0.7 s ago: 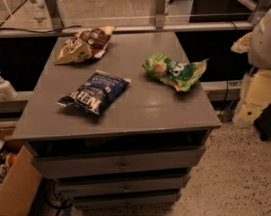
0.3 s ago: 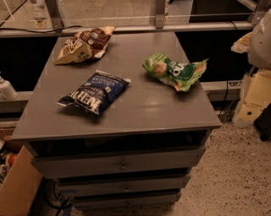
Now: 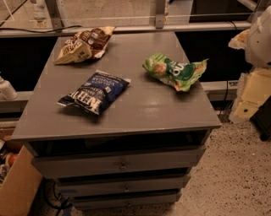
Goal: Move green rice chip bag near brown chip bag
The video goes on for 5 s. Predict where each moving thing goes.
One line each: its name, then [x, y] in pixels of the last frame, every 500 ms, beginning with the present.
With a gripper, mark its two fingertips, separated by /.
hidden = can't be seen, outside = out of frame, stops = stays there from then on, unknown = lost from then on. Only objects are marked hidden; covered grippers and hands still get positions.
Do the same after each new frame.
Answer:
green rice chip bag: [175, 72] [175, 72] [175, 72] [175, 72] [175, 72] [175, 72] [174, 70] [173, 67] [171, 63] [169, 46] [168, 46]
robot gripper: [234, 122]/[229, 46] [215, 105]/[212, 36] [203, 97]/[204, 33] [196, 92]/[201, 33] [188, 88]/[198, 32] [178, 87]/[188, 47] [173, 82]/[182, 53] [170, 74]/[177, 56] [168, 66]/[173, 59] [165, 49]/[171, 42] [163, 48]/[169, 41]

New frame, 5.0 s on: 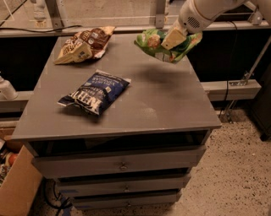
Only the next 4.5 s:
green rice chip bag: [168, 46] [155, 43] [138, 39] [117, 36] [104, 37] [100, 39] [104, 44] [109, 49] stops
robot gripper: [163, 48]/[169, 41] [152, 45]/[157, 39] [135, 41]/[140, 35] [115, 37]/[120, 32] [103, 38]/[107, 32] [100, 39]/[105, 30] [105, 42]/[111, 24] [110, 44]/[118, 18] [126, 44]/[136, 15] [146, 42]/[160, 14]

